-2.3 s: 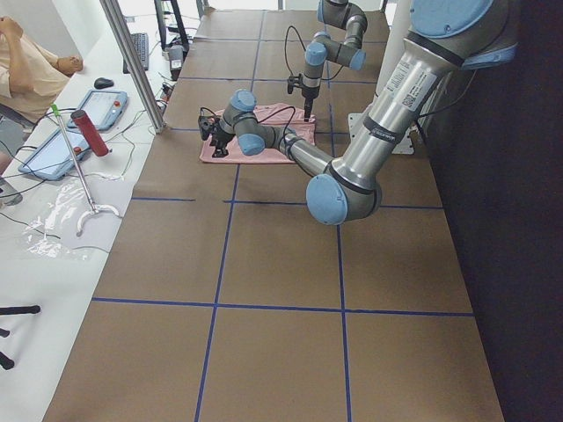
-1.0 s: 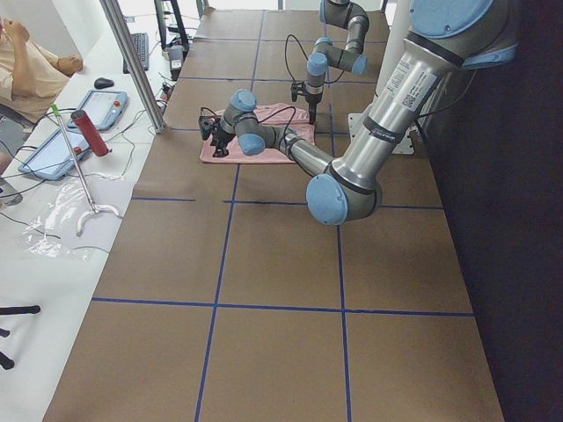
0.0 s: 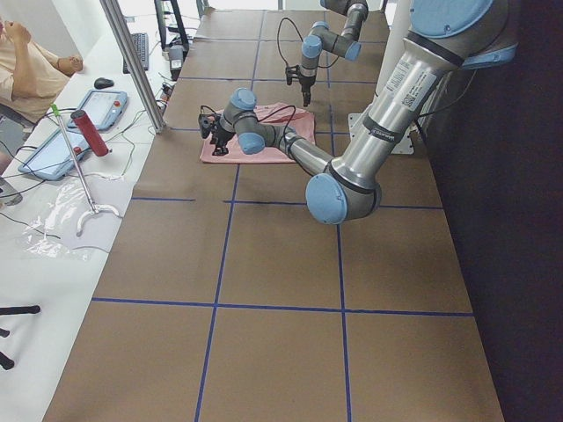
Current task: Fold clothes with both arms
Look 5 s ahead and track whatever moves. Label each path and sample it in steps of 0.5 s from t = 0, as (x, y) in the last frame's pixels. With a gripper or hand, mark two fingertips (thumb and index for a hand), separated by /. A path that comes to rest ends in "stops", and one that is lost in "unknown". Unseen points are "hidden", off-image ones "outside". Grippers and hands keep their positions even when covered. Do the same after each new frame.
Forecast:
hand on the left: (8, 28)/(6, 22) (6, 28)/(5, 21) (4, 27)/(4, 20) (3, 26)/(3, 19) (4, 25)/(3, 18) (25, 34)/(25, 29) (76, 61)/(83, 62) stops
robot's right gripper: (305, 107)/(303, 94) (291, 115)/(291, 101) (288, 120)/(287, 107) (286, 117)/(285, 104) (284, 111)/(282, 98) (279, 111)/(281, 99) (284, 115)/(292, 109) (290, 117)/(300, 112) (295, 117)/(305, 112) (299, 119)/(308, 113) (303, 118)/(306, 116)

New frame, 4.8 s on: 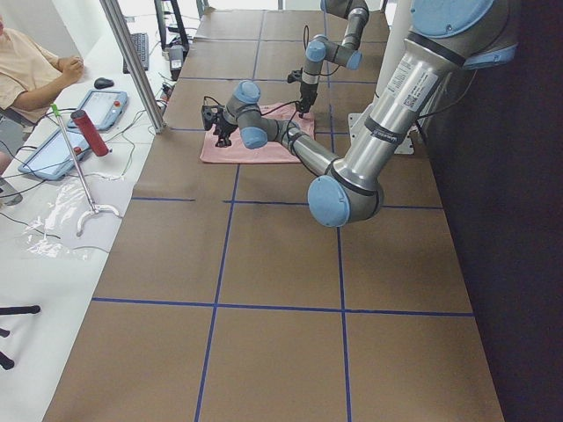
robot's left gripper: (218, 147)/(216, 136) (218, 147)/(216, 136) (218, 147)/(216, 136) (218, 147)/(216, 136) (218, 147)/(216, 136) (218, 146)/(216, 135) (242, 146)/(238, 134) (288, 150)/(283, 139) (311, 158)/(304, 148) (318, 161)/(311, 152) (320, 161)/(314, 154)

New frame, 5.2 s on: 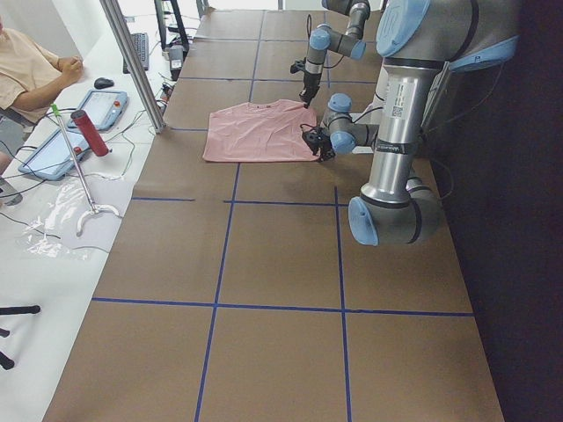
hand on the left: (76, 62)/(82, 63) (76, 62)/(82, 63) (76, 62)/(82, 64) (76, 62)/(82, 64) (76, 62)/(82, 64) (76, 62)/(82, 64) (76, 62)/(82, 64) (76, 62)/(82, 64) (67, 58)/(73, 58) (37, 40)/(40, 38) (7, 22)/(8, 17)
robot's left gripper: (320, 161)/(315, 155) (318, 152)/(318, 152) (324, 125)/(324, 124) (295, 112)/(295, 112) (264, 125)/(263, 125) (251, 132)/(250, 132) (228, 147)/(226, 141) (225, 157)/(222, 139) (209, 183)/(215, 163) (167, 245)/(185, 221) (188, 260)/(202, 231)
robot's right gripper: (307, 109)/(307, 109) (307, 109)/(307, 108) (320, 94)/(321, 93) (297, 84)/(297, 84) (273, 88)/(274, 88) (259, 98)/(260, 98) (231, 106)/(236, 104) (219, 89)/(230, 84) (226, 53)/(232, 47) (234, 16)/(235, 9) (247, 11)/(248, 4)

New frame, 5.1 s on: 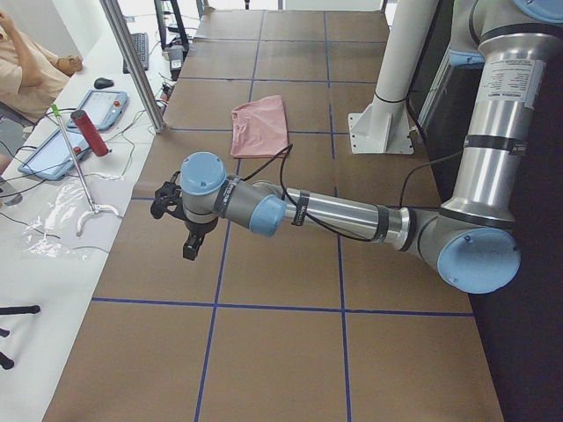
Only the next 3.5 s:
robot's left gripper: (193, 255)/(206, 226) (210, 248)/(222, 220) (223, 260)/(234, 231) (234, 278)/(246, 249) (245, 295)/(255, 265) (252, 301)/(261, 270) (256, 306)/(263, 274) (255, 308)/(262, 276)
robot's right gripper: (248, 12)/(249, 5) (254, 15)/(255, 8) (258, 16)/(259, 9) (262, 17)/(262, 10) (268, 18)/(269, 11) stops

